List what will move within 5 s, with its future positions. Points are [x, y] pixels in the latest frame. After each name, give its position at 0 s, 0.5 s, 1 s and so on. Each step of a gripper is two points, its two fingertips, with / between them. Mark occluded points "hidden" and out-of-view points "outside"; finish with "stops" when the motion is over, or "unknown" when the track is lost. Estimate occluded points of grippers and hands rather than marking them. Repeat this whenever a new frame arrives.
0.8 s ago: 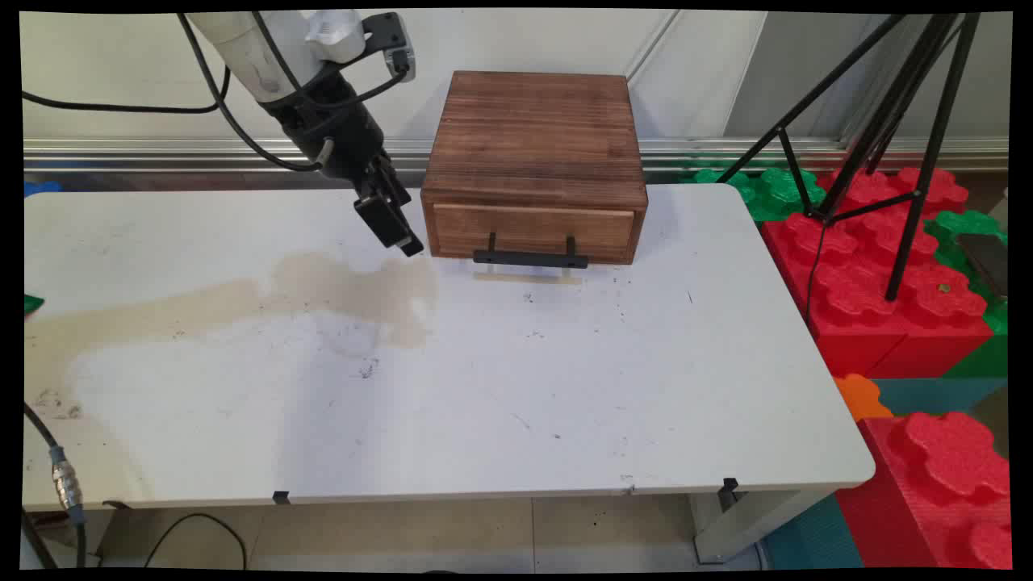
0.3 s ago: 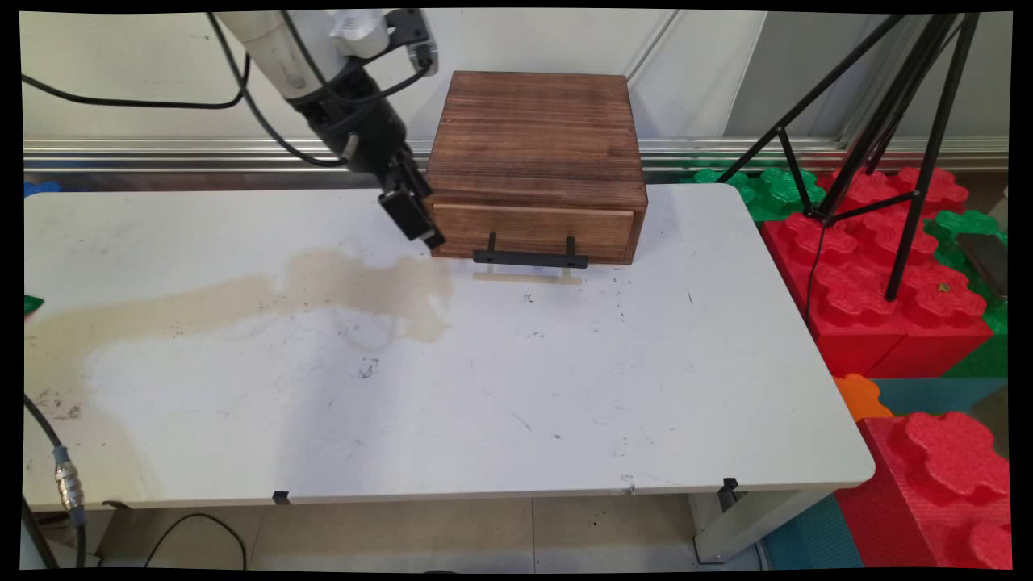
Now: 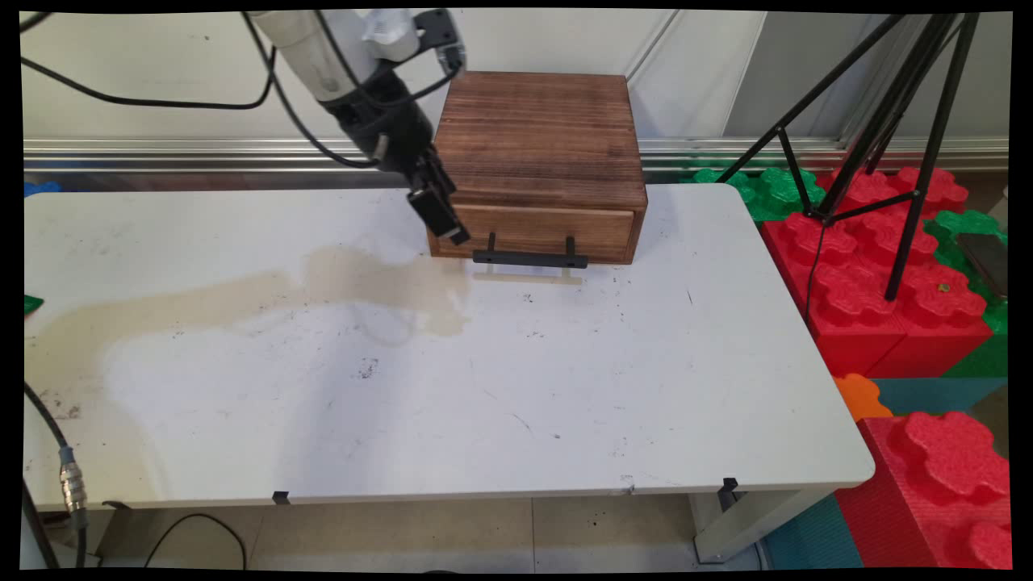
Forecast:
wooden drawer with black handle: [533, 234] [533, 234] [533, 234] [533, 234] [533, 234] [533, 234] [532, 237] [531, 240] [531, 244] [531, 250] [531, 257]
black robot gripper: [460, 240]/[452, 189] [492, 253]/[485, 202] [505, 264]/[499, 215] [517, 275]/[511, 227] [515, 286]/[512, 239] [510, 293]/[512, 248] [512, 303]/[513, 258] [515, 312]/[515, 267] [516, 324]/[516, 278] [514, 340]/[514, 292] [512, 356]/[512, 306]

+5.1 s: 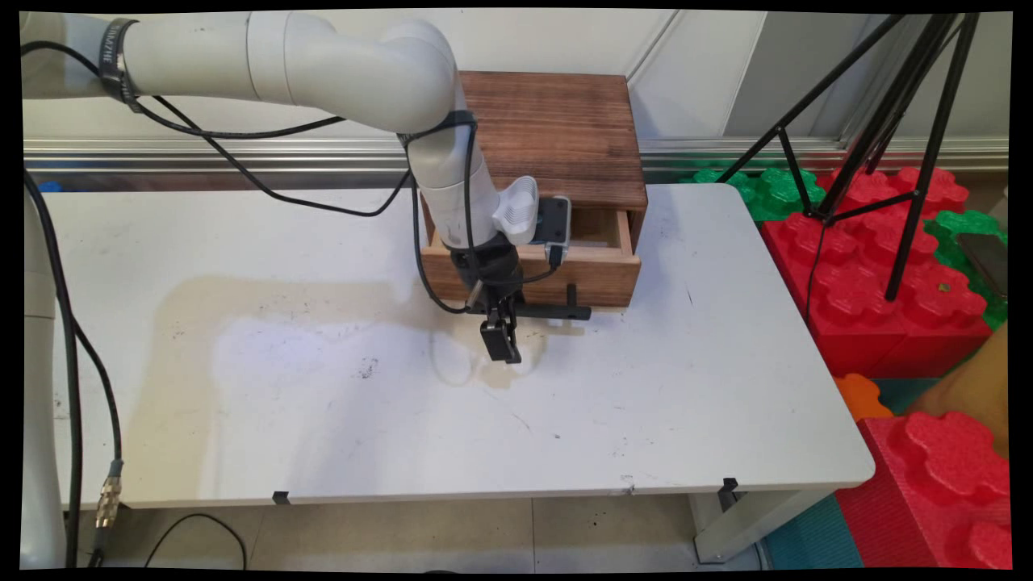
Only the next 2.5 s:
wooden drawer with black handle: [531, 258] [529, 265] [529, 273] [529, 280] [529, 286] [529, 290]
black robot gripper: [512, 360]/[512, 310] [513, 375]/[513, 325] [515, 389]/[515, 337] [515, 403]/[515, 350] [515, 418]/[515, 364] [515, 428]/[515, 373]

